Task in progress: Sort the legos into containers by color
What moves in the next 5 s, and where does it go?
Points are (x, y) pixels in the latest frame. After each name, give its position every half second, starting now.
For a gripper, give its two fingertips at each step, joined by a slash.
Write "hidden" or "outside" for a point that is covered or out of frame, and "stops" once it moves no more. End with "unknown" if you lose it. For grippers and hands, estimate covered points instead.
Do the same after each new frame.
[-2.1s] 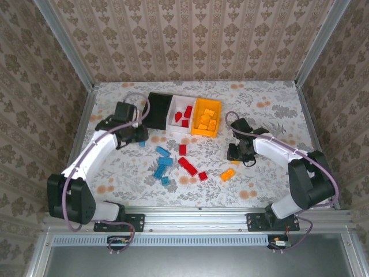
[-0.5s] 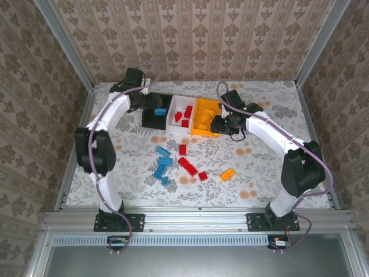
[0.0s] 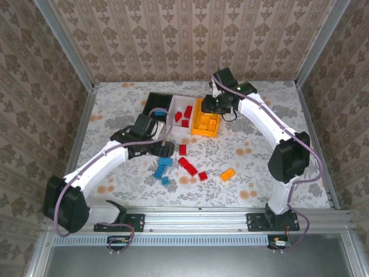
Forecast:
long orange lego brick: (228, 174) (228, 174) (228, 174) (228, 174) (228, 174) (228, 174) (228, 175) (223, 160) hidden hidden hidden
robot's left gripper: (152, 145)/(170, 149) (146, 161)/(165, 163) (145, 164)/(164, 167) (149, 161)/(168, 163) (154, 155)/(172, 157) (151, 157)/(170, 158) (151, 159)/(170, 159) (151, 158)/(169, 159) (147, 160)/(166, 159) (142, 160)/(160, 159) (144, 161)/(162, 159)
robot's right gripper: (204, 109)/(211, 110) (198, 103)/(204, 103) (198, 110)/(210, 110) (221, 143)/(238, 143) (222, 168)/(242, 167) (217, 172)/(234, 170) (218, 176)/(233, 173) (221, 173)/(233, 171) (206, 119)/(219, 119) (200, 110)/(216, 109) (206, 111)/(223, 111)

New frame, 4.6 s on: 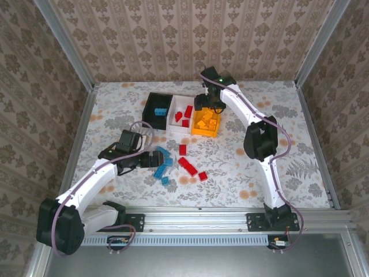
long blue lego brick: (163, 151) (163, 151) hidden hidden hidden (164, 152) (159, 141) (158, 132) (158, 124) (159, 116) (159, 116)
robot's left gripper: (142, 160)/(160, 159) (145, 160)/(162, 159) (154, 155)/(170, 154) (154, 156)/(170, 154) (158, 153)/(171, 152) (163, 153)/(169, 152) (159, 143)/(163, 142) (146, 103)/(150, 101) (151, 105)/(157, 101) (148, 106)/(157, 99) (140, 128)/(152, 122)
robot's right gripper: (200, 108)/(216, 107) (210, 120)/(227, 120) (218, 152)/(233, 153) (214, 151)/(229, 152) (214, 151)/(229, 152) (214, 151)/(229, 152) (213, 151)/(229, 152) (209, 156)/(224, 157) (210, 158)/(225, 159) (206, 165)/(222, 163) (200, 178)/(215, 173)

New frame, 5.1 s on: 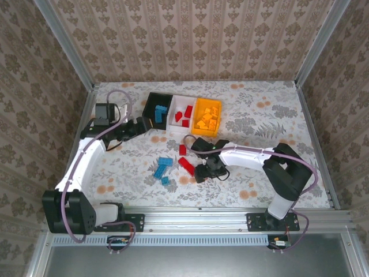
small square red lego brick: hidden hidden hidden hidden (181, 114) (180, 121) (179, 123) hidden hidden hidden (179, 123)
red lego brick: (183, 150) (183, 150) (183, 150) (183, 150) (183, 150) hidden (183, 150) (183, 150) (183, 146) (181, 127) (180, 107)
robot's left gripper: (138, 131)/(151, 125) (137, 136)/(150, 130) (138, 140)/(150, 134) (143, 151)/(158, 147) (151, 158)/(167, 157) (167, 151)/(183, 152) (172, 149)/(187, 151) (177, 149)/(190, 151) (179, 149)/(189, 151) (180, 149)/(186, 151) (174, 99)/(180, 100)
robot's right gripper: (201, 179)/(215, 175) (202, 178)/(210, 175) (198, 162)/(205, 160) (184, 112)/(192, 111) (176, 110)/(186, 109) (183, 108)/(198, 107) (220, 151)/(236, 151) (219, 155)/(235, 156) stops

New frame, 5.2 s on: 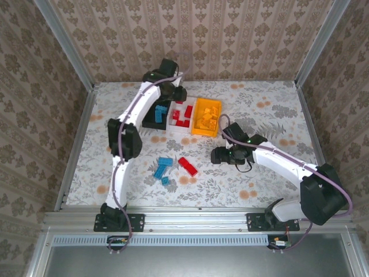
red lego brick: (179, 99) (181, 117) (181, 118) (181, 118) (181, 118) (181, 118) (181, 118) (181, 118) hidden (184, 119) (184, 119)
red lego brick: (191, 170) (191, 170) (191, 170) (191, 170) hidden hidden hidden hidden (178, 118) stops
robot's left gripper: (178, 98)/(184, 98) (178, 109)/(188, 110) (168, 101)/(181, 102) (143, 130)/(157, 129) (139, 147)/(152, 145) (140, 146)/(154, 144) (141, 146)/(154, 143) (143, 152)/(157, 150) (155, 161)/(171, 162) (169, 155)/(186, 162) (177, 157)/(192, 166)
robot's right gripper: (214, 159)/(230, 159) (213, 168)/(228, 168) (202, 168)/(217, 166) (185, 175)/(200, 169) (186, 177)/(199, 170) (187, 174)/(196, 169) (192, 165)/(198, 162) (182, 118)/(189, 116) (178, 107)/(189, 107) (196, 115)/(209, 115) (216, 145)/(229, 145)

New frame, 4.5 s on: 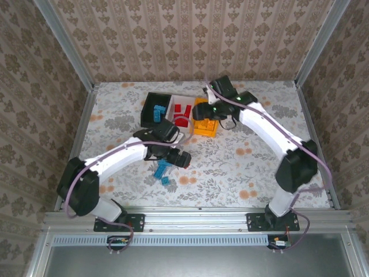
red lego brick: (183, 163) hidden hidden hidden hidden hidden hidden (178, 114) stops
robot's left gripper: (169, 155)/(186, 162) (177, 157)/(192, 166) (179, 160)/(190, 167) (180, 161)/(188, 166) (170, 139)/(179, 142) (171, 106)/(180, 108) (172, 106)/(185, 110) (153, 131)/(169, 136) (149, 180)/(165, 180) (156, 185)/(171, 182) (157, 183)/(170, 180)
robot's right gripper: (195, 115)/(208, 114) (216, 145)/(229, 145) (215, 143)/(228, 143) (215, 143)/(228, 143) (215, 143)/(228, 143) (216, 148)/(230, 149) (216, 150)/(230, 152) (213, 149)/(227, 150) (208, 160)/(222, 161) (207, 164)/(220, 164) (208, 167)/(221, 166)

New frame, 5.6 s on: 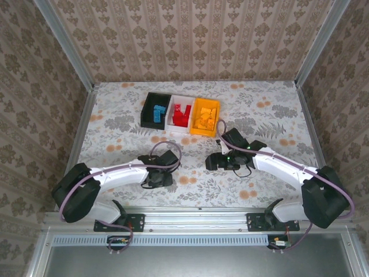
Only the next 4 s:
robot's left gripper: (160, 182)/(167, 181) (158, 158)/(164, 157) (146, 112)/(151, 111) (152, 113)/(157, 112) (153, 106)/(160, 105) (147, 111)/(161, 109) (148, 140)/(166, 140) (149, 163)/(169, 164) (154, 168)/(173, 171)
robot's right gripper: (208, 166)/(222, 166) (212, 166)/(226, 167) (220, 171)/(234, 173) (227, 176)/(242, 179) (227, 178)/(242, 181) (226, 179)/(242, 183) (219, 174)/(236, 177) (214, 172)/(231, 175) (211, 174)/(229, 177)

